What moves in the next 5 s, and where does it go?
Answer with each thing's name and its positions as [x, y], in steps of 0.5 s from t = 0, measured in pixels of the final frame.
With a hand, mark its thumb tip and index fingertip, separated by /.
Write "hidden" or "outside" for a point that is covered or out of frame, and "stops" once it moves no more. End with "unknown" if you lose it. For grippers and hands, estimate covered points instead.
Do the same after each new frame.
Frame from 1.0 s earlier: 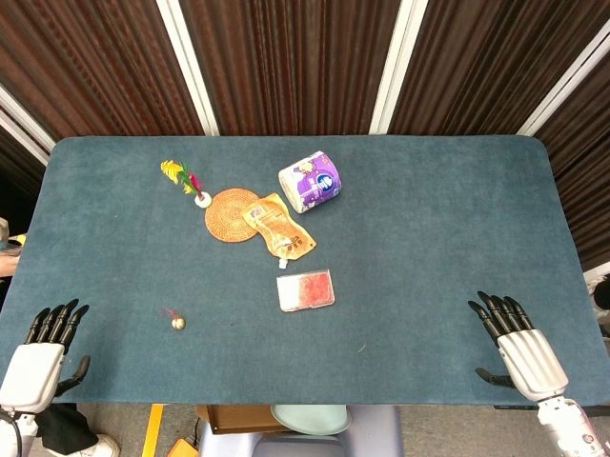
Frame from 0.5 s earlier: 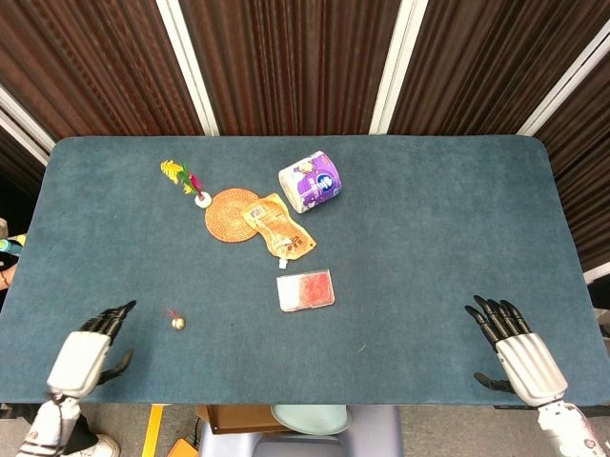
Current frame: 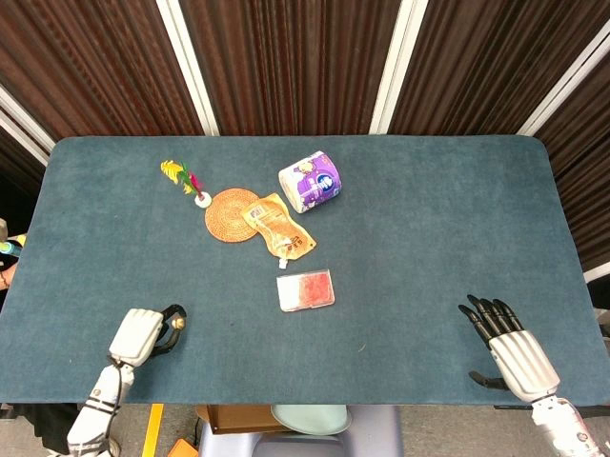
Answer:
left robot hand: [178, 329]/[184, 316] [183, 323]/[187, 316] [180, 324]/[182, 318] [178, 323]/[179, 317] [176, 322]/[177, 318] [175, 321]/[176, 317] [174, 321]/[175, 316] [171, 316]/[172, 312] [170, 315]/[171, 311] [172, 317]/[173, 314] [175, 323]/[177, 317]

